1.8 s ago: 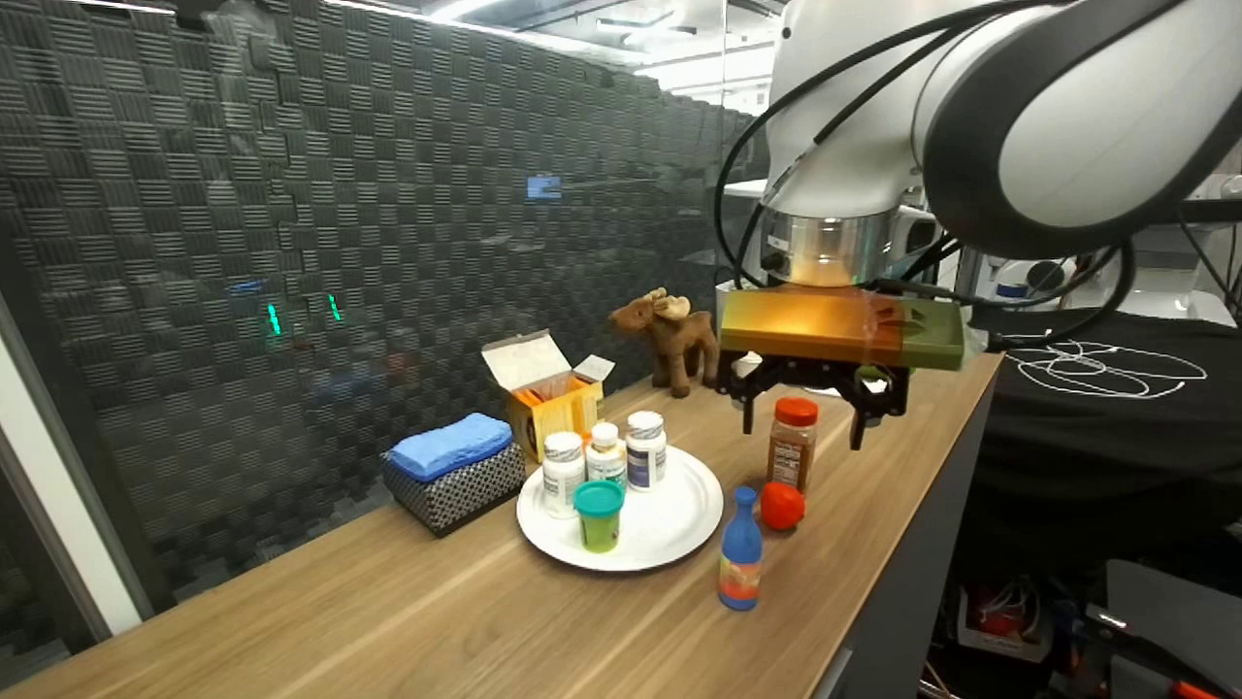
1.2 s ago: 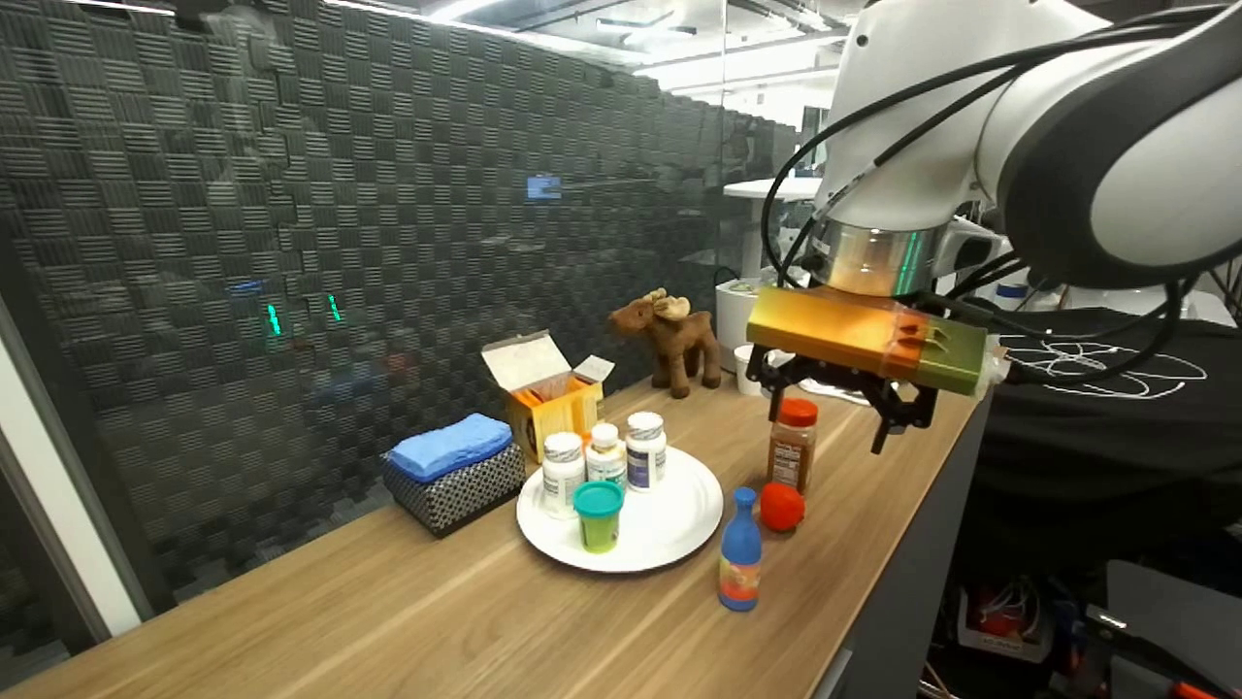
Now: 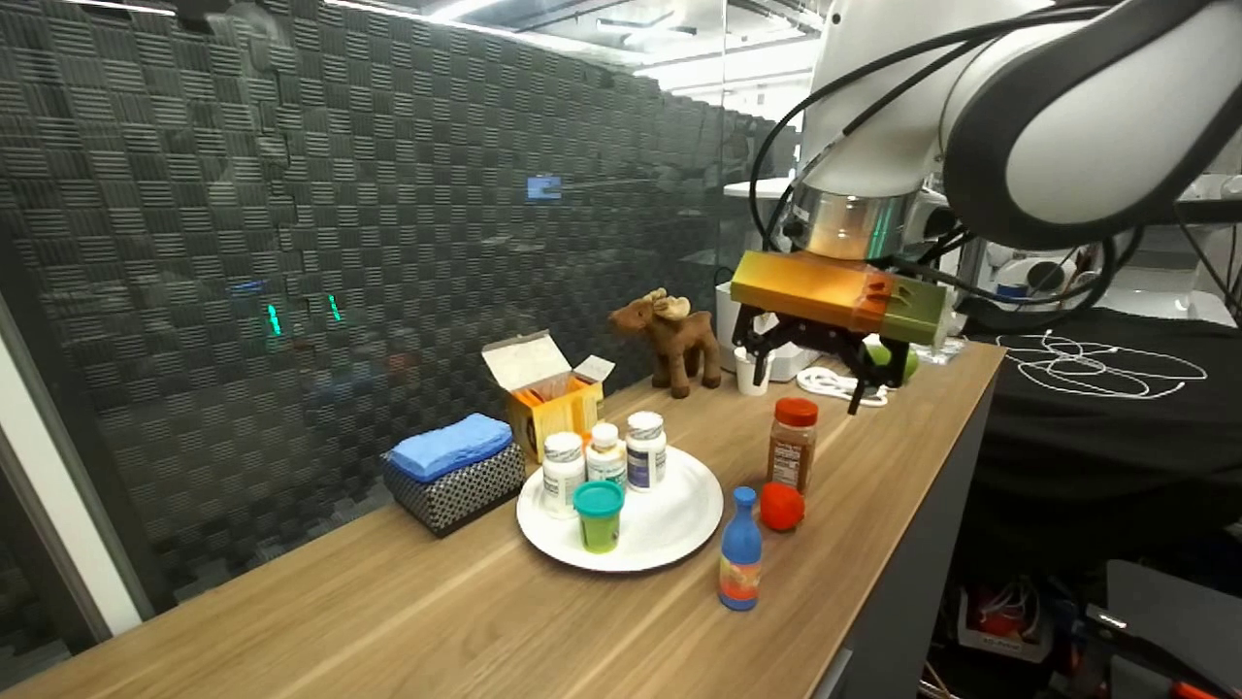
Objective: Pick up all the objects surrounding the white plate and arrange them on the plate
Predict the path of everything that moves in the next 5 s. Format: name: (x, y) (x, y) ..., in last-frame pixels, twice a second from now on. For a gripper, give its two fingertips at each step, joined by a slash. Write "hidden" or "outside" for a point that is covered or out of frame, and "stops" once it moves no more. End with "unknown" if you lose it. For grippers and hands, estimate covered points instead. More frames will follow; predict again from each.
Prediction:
spice jar with red lid: (792, 447) (792, 447) (792, 447) (794, 439) (766, 411) (715, 408) (671, 445) (666, 458) stops
gripper: (849, 409)/(762, 384) (837, 415)/(755, 393) (827, 428)/(764, 411) (820, 424)/(778, 414) (793, 371)/(749, 362) (737, 386)/(692, 378) (689, 426)/(645, 419) (689, 433)/(647, 428) (689, 432)/(647, 425) (708, 407)/(628, 392) (736, 385)/(648, 366)

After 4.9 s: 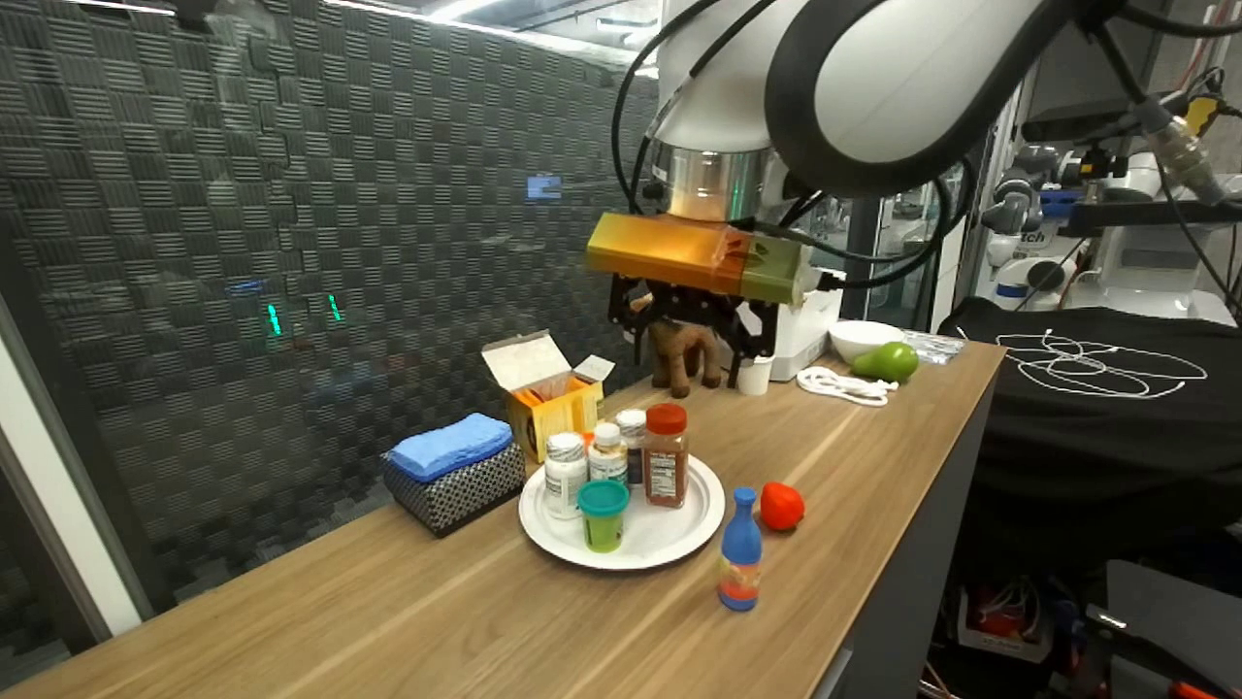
red toy strawberry: (780, 507) (780, 507) (780, 507) (780, 507) (780, 507) (780, 507) (779, 502) (797, 468) (760, 474) (724, 479) (693, 490)
gripper: (728, 382)/(643, 362) (796, 413)/(698, 398) (836, 447)/(738, 441) (840, 475)/(747, 470) (847, 500)/(756, 499) (825, 506)/(741, 504) (803, 512)/(758, 510) (820, 473)/(776, 468) (778, 475)/(733, 466) (734, 488)/(690, 477) (716, 501)/(671, 490)

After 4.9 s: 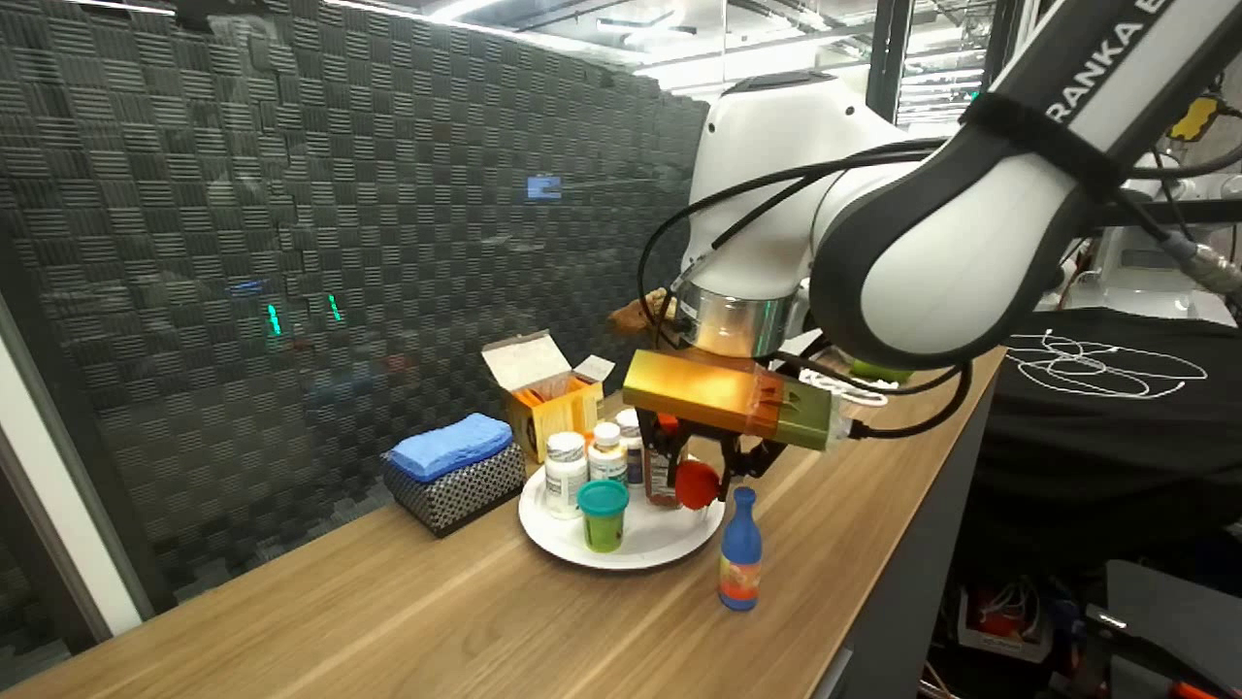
red toy strawberry: (697, 483) (684, 507) (660, 509) (662, 519) stops
gripper: (718, 495)/(674, 483) (706, 519)/(662, 506) (685, 514)/(637, 498) (700, 499)/(620, 469) (698, 460)/(621, 427) (735, 447)/(648, 417) (824, 405)/(719, 410) (812, 400)/(714, 411) (814, 404)/(716, 416) (804, 425)/(708, 448) (790, 449)/(700, 474)

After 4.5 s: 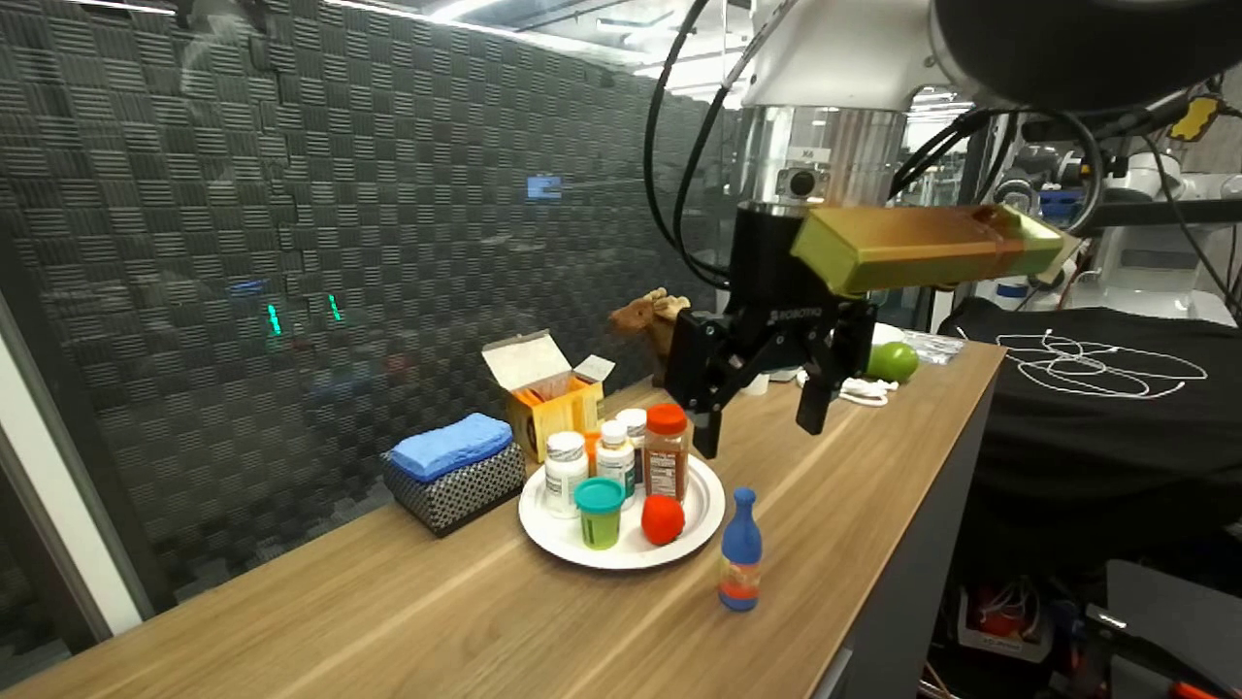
blue toy bottle: (739, 551) (739, 551) (739, 551) (739, 551) (739, 551) (721, 526) (674, 504) (646, 510) (634, 509) (634, 492) (636, 496)
gripper: (803, 428)/(708, 450) (789, 450)/(699, 475) (786, 471)/(701, 496) (775, 494)/(715, 513) (751, 509)/(733, 515) (732, 485)/(713, 491) (671, 464)/(652, 471) (643, 471)/(624, 478) (634, 471)/(615, 477) (638, 447)/(620, 453) (638, 458)/(620, 464)

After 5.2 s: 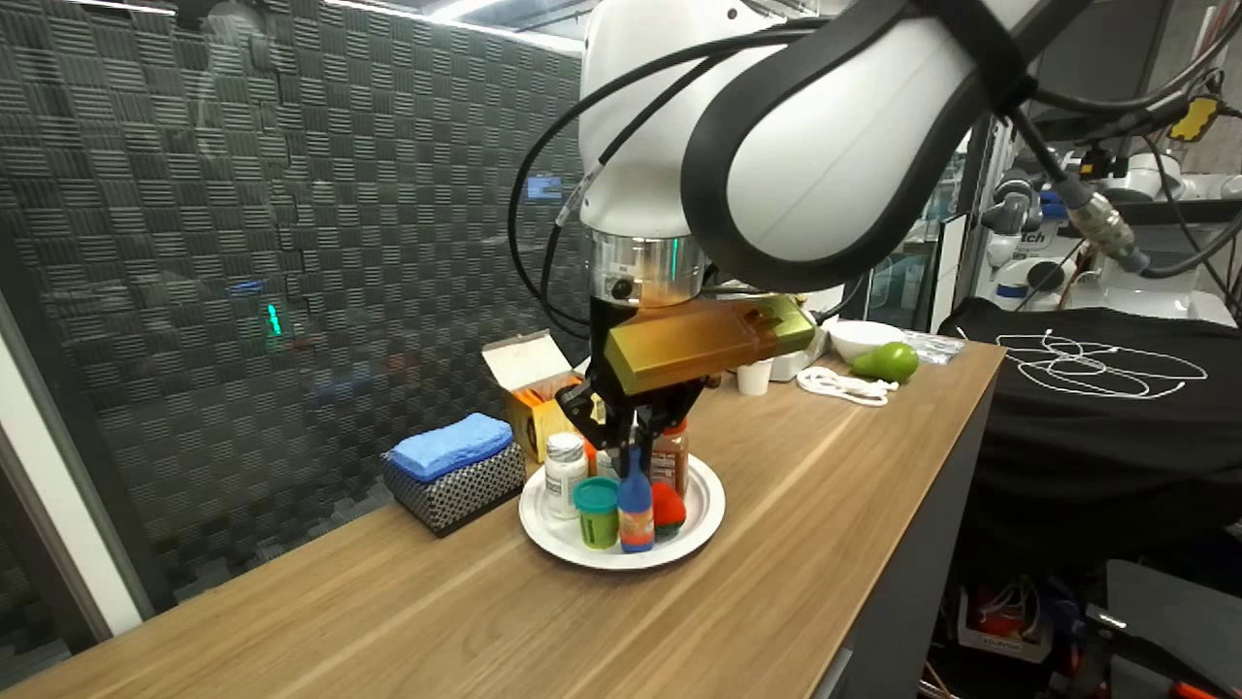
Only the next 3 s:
gripper: (638, 465)/(621, 471) (637, 466)/(620, 471) (637, 467)/(619, 472) (647, 466)/(615, 476) (672, 446)/(593, 468) (674, 426)/(590, 449) (737, 352)/(645, 394)

